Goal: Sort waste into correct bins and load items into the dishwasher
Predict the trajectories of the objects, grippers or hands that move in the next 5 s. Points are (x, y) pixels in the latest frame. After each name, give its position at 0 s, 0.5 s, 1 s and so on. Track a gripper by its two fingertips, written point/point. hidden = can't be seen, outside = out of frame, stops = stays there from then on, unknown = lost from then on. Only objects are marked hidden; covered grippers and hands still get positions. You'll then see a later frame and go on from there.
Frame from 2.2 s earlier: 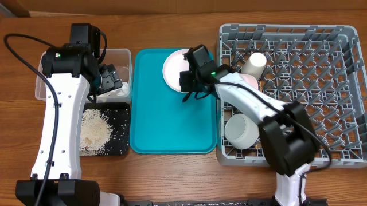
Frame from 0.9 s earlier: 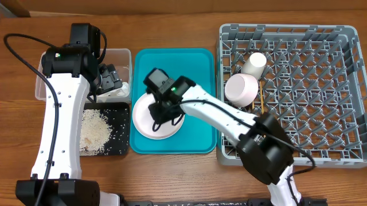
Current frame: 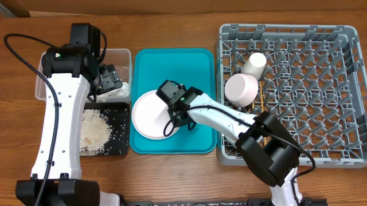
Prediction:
pink plate: (157, 114) (157, 120) (179, 95) (233, 79) (280, 86) (288, 93) (281, 93) (274, 90) stops
robot's right gripper: (181, 118)/(188, 116) (179, 118)/(184, 116) (190, 106)/(190, 106) (285, 84)/(286, 84) (320, 83)/(321, 83) (322, 89)/(322, 89) (313, 90)/(313, 90) (302, 84)/(303, 84) (298, 83)/(306, 83) (257, 39)/(287, 47) (235, 41)/(267, 49)

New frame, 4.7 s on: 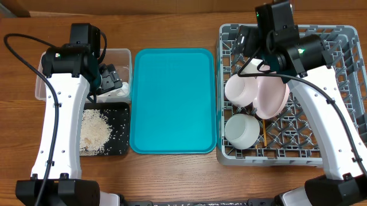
robot's right gripper: (240, 40)/(273, 48) (235, 42)/(266, 50) (234, 42)/(266, 50) (247, 35)/(282, 45) (329, 63)/outside (335, 115)/(361, 115) (284, 113)/(308, 111) (268, 113)/(290, 113) (265, 115)/(289, 117) (262, 117)/(291, 115) (262, 117)/(291, 115)

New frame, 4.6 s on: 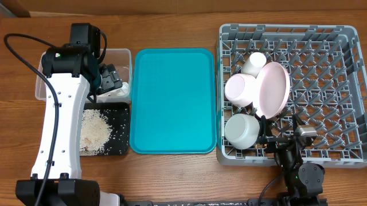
robot's left gripper: (80, 97)/(112, 85) (80, 97)/(112, 85) (80, 97)/(112, 85) (68, 98)/(103, 83) (55, 123)/(95, 108) (79, 149)/(113, 137) (95, 112)/(125, 111) (104, 121)/(130, 117) (103, 122)/(132, 121) stops

